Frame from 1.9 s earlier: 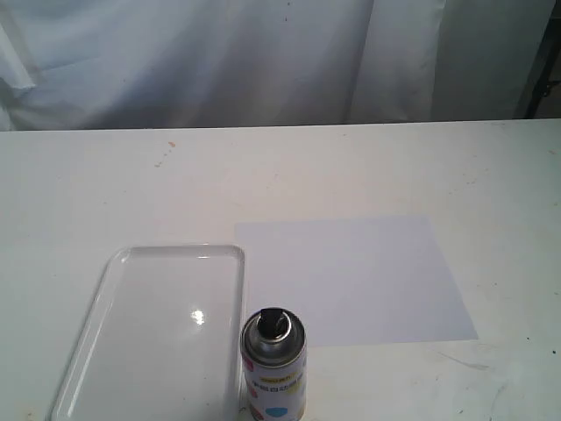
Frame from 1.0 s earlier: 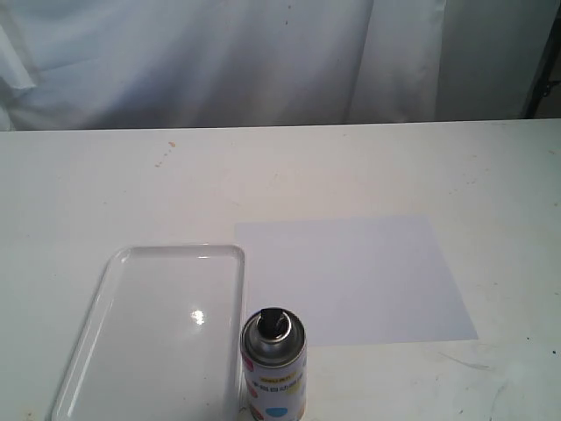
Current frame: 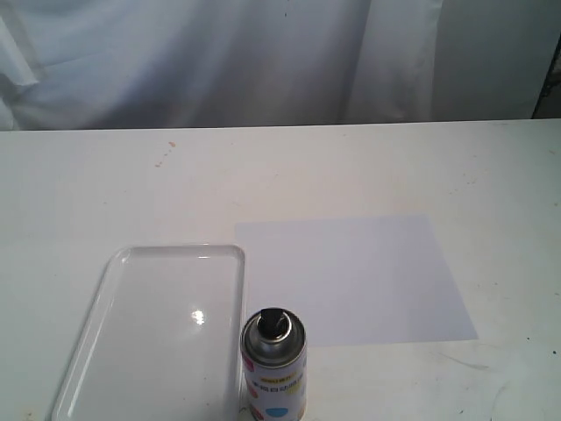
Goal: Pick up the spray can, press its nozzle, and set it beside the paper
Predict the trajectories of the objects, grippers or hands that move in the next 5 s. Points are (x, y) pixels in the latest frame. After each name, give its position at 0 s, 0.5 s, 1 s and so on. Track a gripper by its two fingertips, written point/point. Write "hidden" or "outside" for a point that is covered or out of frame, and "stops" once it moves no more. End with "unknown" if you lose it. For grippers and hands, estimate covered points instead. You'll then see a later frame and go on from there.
spray can with colourful dots: (274, 370) (274, 370) (274, 370) (274, 370) (275, 369) (277, 366) (289, 361) (348, 347) (401, 306) (391, 282) (382, 258)
robot's left gripper: outside outside outside outside outside outside outside outside outside outside (52, 187)/(52, 187)
robot's right gripper: outside outside (443, 326)/(479, 318) (338, 414)/(388, 348) (294, 398)/(346, 338) (247, 373)/(299, 322) (260, 368)/(302, 331) (329, 365)/(371, 326) (406, 315)/(437, 270) (422, 282)/(446, 239) (384, 269)/(402, 225)

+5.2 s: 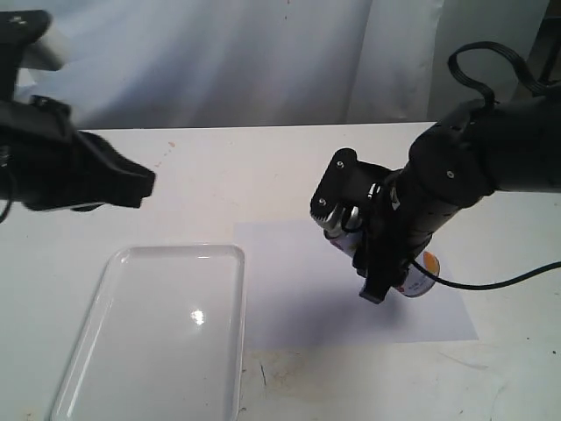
spray can with colourful dots: (379, 248) (359, 247) (355, 255) (353, 261) (353, 261) (354, 261) (357, 264) (359, 265) (357, 264) (354, 262) (342, 244)
robot's left gripper: (150, 182)/(150, 182) (225, 161)/(225, 161) (238, 171)/(238, 171) (249, 169)/(249, 169) (281, 173)/(281, 173) (298, 191)/(298, 191) (310, 208)/(310, 208) (311, 208)/(311, 208) (310, 205)/(310, 205) (241, 124)/(241, 124) (34, 86)/(34, 86)
robot's right gripper: (372, 266)/(390, 222) (350, 261)/(370, 218) (346, 269)/(367, 227) (345, 276)/(366, 235) (345, 275)/(366, 234) (345, 275)/(366, 234) (347, 279)/(368, 238) (347, 279)/(368, 238) (347, 279)/(368, 238) (346, 277)/(367, 236) (339, 268)/(363, 230)

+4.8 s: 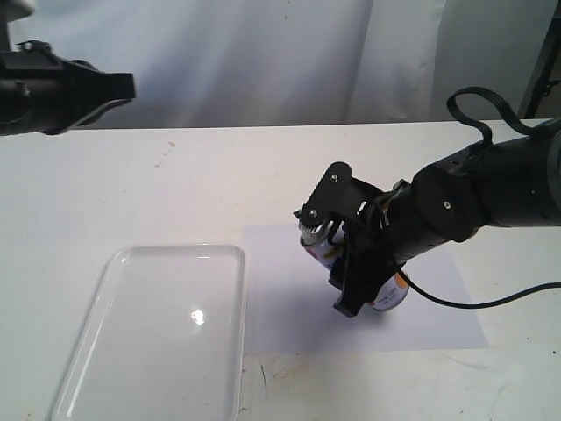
spray can with colourful dots: (352, 261) (327, 219) (302, 178) (224, 175) (174, 232) (173, 277) (175, 292) (177, 301) stops
robot's left gripper: (135, 85)/(135, 85) outside outside outside outside stops
robot's right gripper: (344, 274)/(366, 234) (333, 261)/(360, 224) (307, 215)/(343, 185) (201, 141)/(248, 120) (163, 234)/(199, 202) (151, 291)/(181, 249) (137, 294)/(181, 239) (153, 316)/(197, 258) (230, 294)/(273, 249) (426, 213)/(431, 212) outside

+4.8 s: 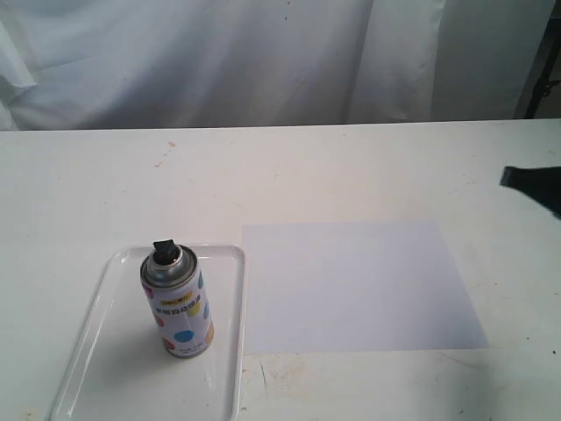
robot's right gripper: outside outside (403, 172)/(403, 172) (531, 155)/(531, 155) (471, 221)/(471, 221) outside outside stops

